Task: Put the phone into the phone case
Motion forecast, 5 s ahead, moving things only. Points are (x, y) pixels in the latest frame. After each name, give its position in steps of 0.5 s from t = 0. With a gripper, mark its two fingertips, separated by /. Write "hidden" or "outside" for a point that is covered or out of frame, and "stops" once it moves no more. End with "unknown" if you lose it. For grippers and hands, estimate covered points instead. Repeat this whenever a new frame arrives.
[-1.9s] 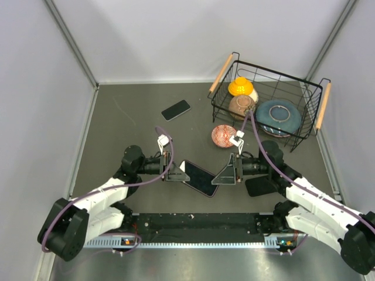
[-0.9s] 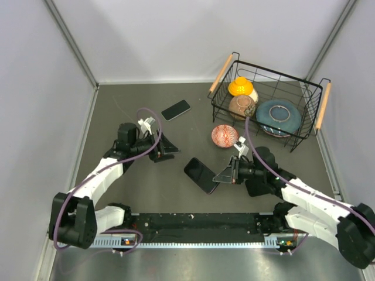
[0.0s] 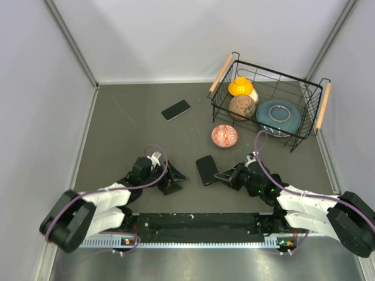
phone in purple-edged case: (208, 170) (210, 172) (211, 173) (210, 173) (206, 175) (201, 177) stops
robot's left gripper: (182, 187)/(189, 179) (201, 183)/(204, 175) (205, 182)/(206, 176) (208, 180)/(208, 180) (202, 181)/(202, 181) (184, 187)/(194, 184) (148, 140)/(164, 133) (146, 102)/(159, 95) (161, 99)/(170, 90) (176, 101)/(184, 93) (168, 114)/(181, 110)
robot's right gripper: (216, 177)/(216, 177) (218, 179)/(218, 179) (218, 179)/(218, 179) (220, 181)/(220, 181) (219, 178)/(225, 186) (216, 175)/(227, 182) (216, 174)/(227, 177) (219, 168)/(231, 167) (219, 164)/(234, 162) (223, 163)/(238, 162) (226, 164)/(241, 162)

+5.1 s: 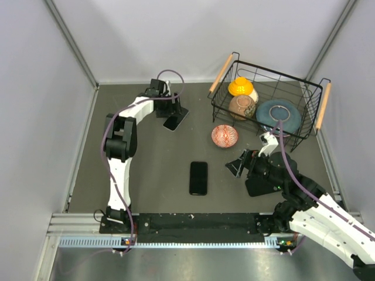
silver-edged phone: (176, 118) (176, 119) (175, 126) (172, 140) (170, 160) (173, 166) stops
black phone case: (264, 186) (264, 186) (264, 186) (264, 186) (264, 186) (264, 186) (264, 186) (264, 185) (263, 184) (240, 185) (226, 187)
robot's left gripper: (168, 117)/(182, 114) (169, 121)/(184, 122) (168, 122)/(181, 124) (164, 137)/(178, 137) (163, 165)/(177, 164) (165, 161)/(182, 159) (155, 151)/(173, 149) (148, 151)/(167, 151) (145, 151)/(164, 150) (144, 152)/(163, 151) (153, 162)/(171, 161)
robot's right gripper: (226, 164)/(241, 162) (228, 164)/(242, 162) (229, 164)/(243, 162) (230, 165)/(243, 165) (238, 173)/(252, 183) (251, 178)/(261, 189) (256, 169)/(262, 177) (256, 175)/(261, 182) (256, 178)/(256, 178) (231, 185)/(231, 185) (216, 190)/(217, 190)

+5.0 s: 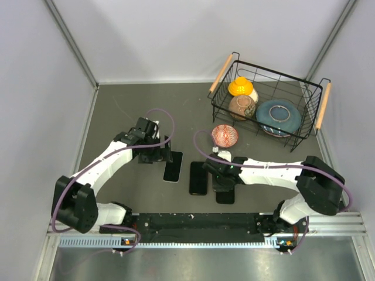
silver-edged phone: (173, 167) (173, 167) (173, 167) (173, 167) (173, 167) (176, 170) (179, 172) (182, 175) (183, 175) (184, 175) (195, 173)
robot's left gripper: (153, 162)/(171, 161) (161, 167)/(179, 167) (166, 166)/(183, 167) (165, 166)/(183, 168) (163, 167)/(181, 169) (167, 168)/(181, 171) (169, 171)/(183, 172) (176, 177)/(189, 176) (177, 178)/(189, 177) (176, 179)/(189, 177) (176, 169)/(189, 168)
robot's right gripper: (216, 190)/(217, 190) (209, 182)/(225, 181) (217, 179)/(233, 179) (217, 178)/(234, 178) (217, 178)/(234, 178) (215, 178)/(230, 179) (205, 172)/(218, 175) (196, 169)/(201, 172) (190, 169)/(193, 170) (188, 170)/(188, 170) (202, 156)/(202, 156)

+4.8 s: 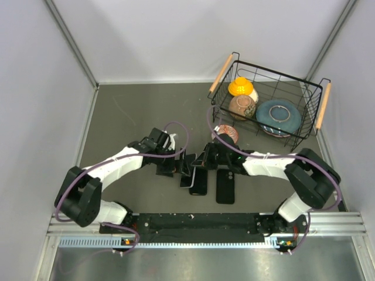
silver-edged phone: (188, 171) (207, 177) (227, 183) (225, 187) (224, 187) (224, 185) (224, 185) (224, 186) (228, 188) (233, 189) (236, 190)
black phone case: (226, 187) (226, 187) (226, 187) (223, 187) (222, 187) (223, 187) (223, 186) (224, 186) (228, 188) (233, 189) (236, 190)
robot's left gripper: (174, 175)/(189, 174) (185, 168)/(185, 168) (208, 174)/(208, 174) (214, 180)/(214, 180) (211, 187)/(211, 187) (213, 191)/(213, 191) (214, 193)/(214, 193) (214, 193)/(214, 193) (215, 194)/(215, 194) (213, 184)/(217, 184) (219, 182)/(224, 182)
robot's right gripper: (193, 164)/(193, 164) (224, 159)/(224, 159) (232, 176)/(232, 176) (229, 180)/(229, 180) (229, 180)/(229, 180) (229, 178)/(229, 178) (228, 178)/(228, 178) (228, 179)/(228, 179) (230, 177)/(237, 181) (229, 177)/(240, 182) (230, 177)/(243, 183)

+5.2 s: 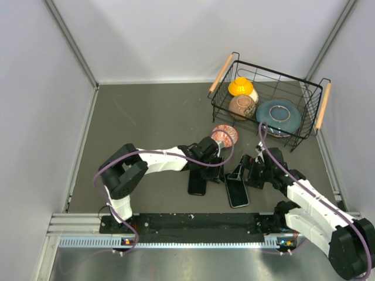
silver-edged phone: (237, 190) (240, 191) (240, 191) (236, 191) (233, 191) (233, 191) (233, 191) (229, 177) (223, 168) stops
black phone case: (237, 190) (240, 191) (240, 191) (237, 191) (234, 191) (233, 191) (233, 191) (229, 177) (223, 168) stops
robot's left gripper: (220, 182)/(225, 182) (222, 183)/(228, 183) (225, 182)/(229, 182) (225, 184)/(225, 184) (223, 184)/(224, 184) (223, 184)/(224, 184) (221, 184)/(224, 184) (206, 165)/(217, 165) (211, 170)/(218, 168) (220, 170)/(221, 169) (220, 169)/(220, 168)
robot's right gripper: (230, 177)/(243, 183) (235, 176)/(251, 182) (234, 180)/(249, 187) (229, 181)/(240, 186) (230, 182)/(234, 185) (233, 184)/(235, 185) (235, 185)/(235, 185) (233, 172)/(233, 172) (226, 160)/(226, 160) (225, 163)/(225, 163) (225, 176)/(226, 177)

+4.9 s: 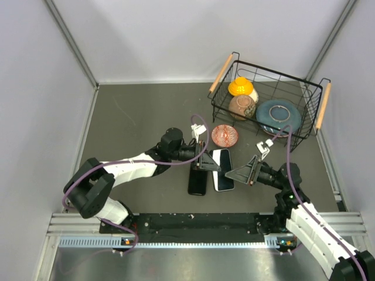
silver-edged phone: (222, 170) (221, 169) (221, 171) (216, 177) (214, 182) (214, 183) (208, 181) (186, 171) (176, 172) stops
black phone case: (222, 170) (221, 169) (221, 171) (216, 177) (214, 182) (214, 183) (208, 181) (186, 172) (176, 172) stops
robot's left gripper: (220, 169)/(221, 169) (219, 168)/(219, 168) (218, 170)/(218, 170) (214, 177)/(214, 177) (213, 182)/(213, 182) (212, 183)/(213, 183) (211, 183)/(211, 183) (181, 169)/(182, 169) (173, 172)/(174, 171) (172, 172)/(173, 171) (168, 173)/(172, 171)
robot's right gripper: (225, 174)/(226, 174) (226, 179)/(226, 180) (226, 181)/(226, 181) (225, 170)/(228, 172) (222, 167)/(224, 168) (223, 166)/(223, 166) (222, 168)/(224, 168) (222, 167)/(229, 166) (223, 169)/(230, 168) stops

